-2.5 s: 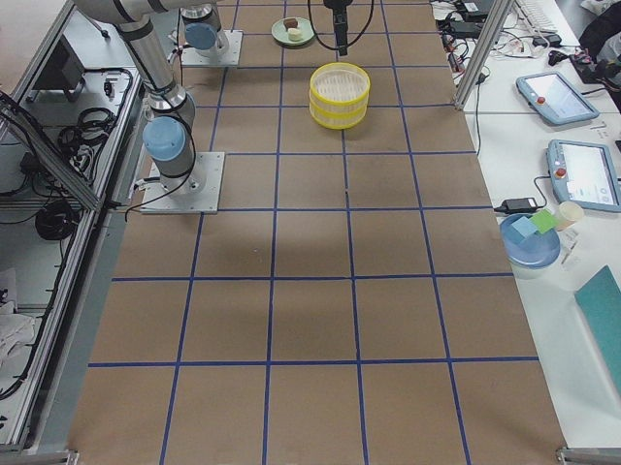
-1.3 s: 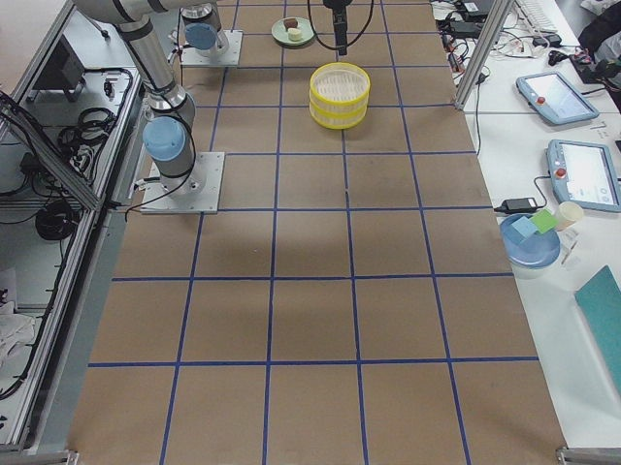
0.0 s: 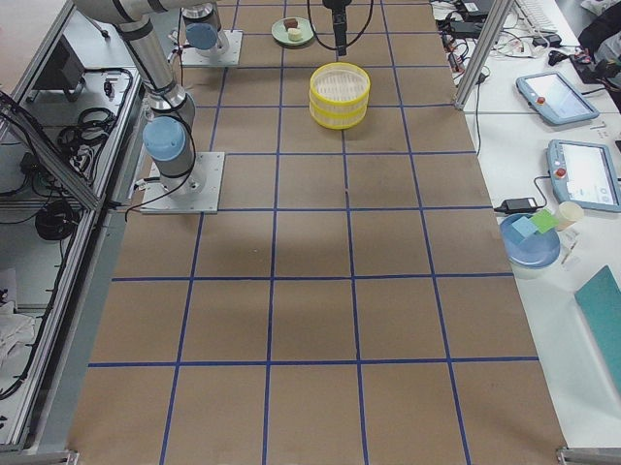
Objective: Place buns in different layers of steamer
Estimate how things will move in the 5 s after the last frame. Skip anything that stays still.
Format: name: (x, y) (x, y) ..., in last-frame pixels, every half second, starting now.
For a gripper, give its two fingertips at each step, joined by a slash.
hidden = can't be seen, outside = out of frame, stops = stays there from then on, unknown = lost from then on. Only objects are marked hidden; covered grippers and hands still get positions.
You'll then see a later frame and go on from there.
yellow steamer layer: (340, 89) (340, 89) (340, 89) (340, 89) (340, 89) (340, 89) (340, 89) (339, 85) (333, 75) (322, 65) (314, 62)
robot's left gripper: outside outside outside outside outside (302, 8)/(299, 15) (299, 23)/(297, 29) (298, 30)/(296, 37) (294, 32)/(292, 38) (295, 36)/(293, 41) (299, 35)/(299, 36)
robot's right gripper: (342, 37)/(343, 55) (342, 37)/(343, 56) (342, 37)/(342, 56) (339, 49)/(339, 68) (348, 69)/(351, 86) (347, 93)/(350, 108) (342, 106)/(344, 115) (342, 107)/(342, 108) (334, 88)/(335, 89) (322, 84)/(322, 85) (315, 81)/(315, 83)

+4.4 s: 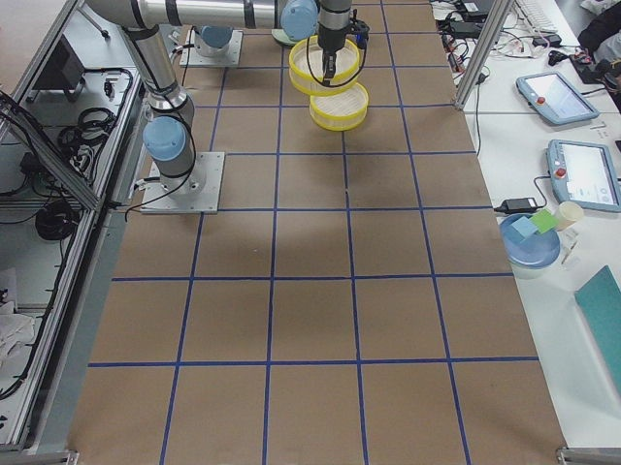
white bun: hidden hidden hidden hidden hidden hidden (353, 61) (352, 71) (351, 84) hidden hidden
robot's left gripper: (295, 34)/(292, 40) (297, 37)/(296, 39) (308, 24)/(308, 25) (325, 19)/(326, 20) (342, 32)/(343, 32) (347, 47)/(348, 47) (350, 62)/(351, 62) (346, 76)/(348, 76) (344, 73)/(352, 73) (344, 66)/(356, 68) (349, 39)/(360, 44)

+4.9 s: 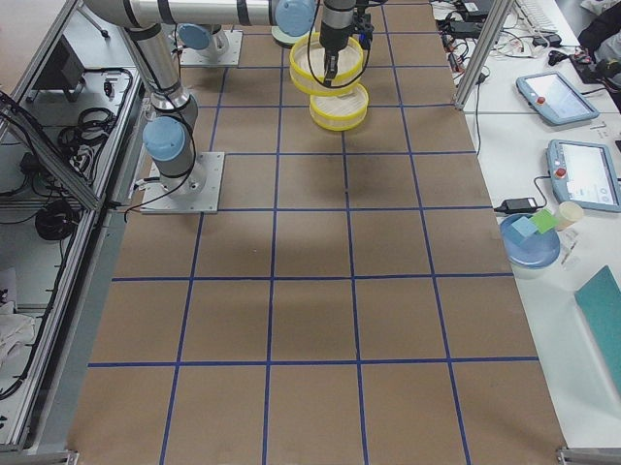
yellow steamer layer: (326, 64) (332, 71) (337, 79) (343, 87) stops
robot's left gripper: (348, 46)/(360, 50) (340, 10)/(347, 19) outside outside/(313, 4) (301, 2)/(305, 11) outside/(302, 9) outside/(301, 7) outside/(301, 7) outside/(302, 7) (296, 5)/(301, 13) (295, 14)/(300, 22)
robot's right gripper: (327, 85)/(327, 86) (344, 91)/(344, 93) (344, 101)/(344, 102) (343, 104)/(343, 106) (343, 106)/(343, 107) (343, 107)/(343, 109) (339, 109)/(339, 110) (341, 105)/(341, 111) (340, 67)/(341, 83) (329, 35)/(329, 52) (331, 31)/(330, 49)

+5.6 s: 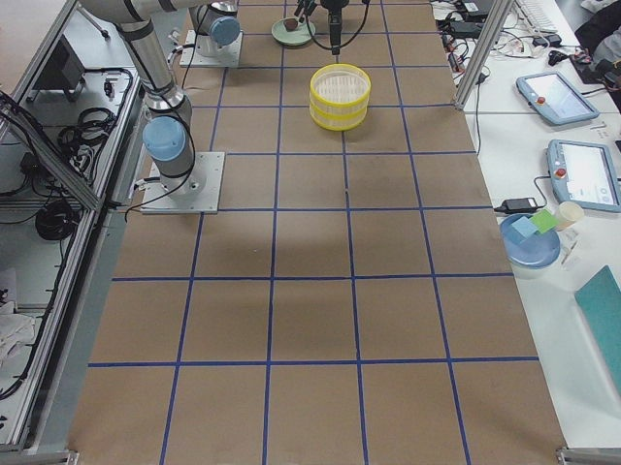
brown bun: (290, 23) (290, 23) (290, 23) (294, 23) (312, 21) (331, 19) (343, 26) (345, 47) (347, 66) (349, 75) (352, 84)
robot's left gripper: (294, 21)/(299, 27) (291, 23)/(296, 29) (290, 24)/(295, 30) (293, 24)/(294, 25) (307, 14)/(309, 15) (333, 12)/(334, 13) (348, 24)/(350, 24) (349, 48)/(351, 48) (346, 64)/(350, 63) (344, 55)/(358, 53) (352, 26)/(361, 27)

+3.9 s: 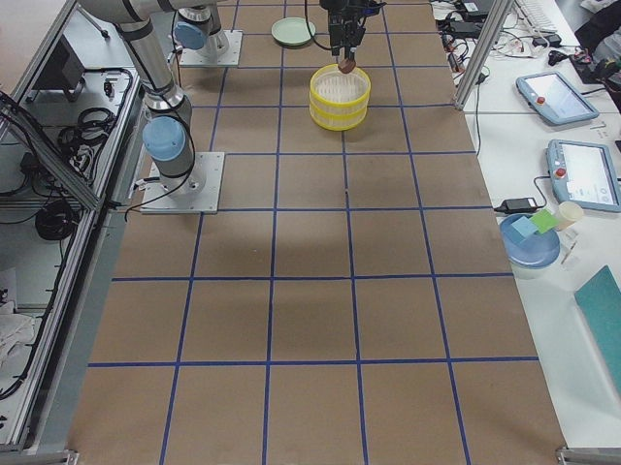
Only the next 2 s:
brown bun: (346, 65) (349, 74) (351, 83) (353, 90) (353, 90)
robot's left gripper: (347, 63)/(349, 63) (343, 57)/(356, 56) (353, 31)/(362, 31) outside/(342, 0) outside

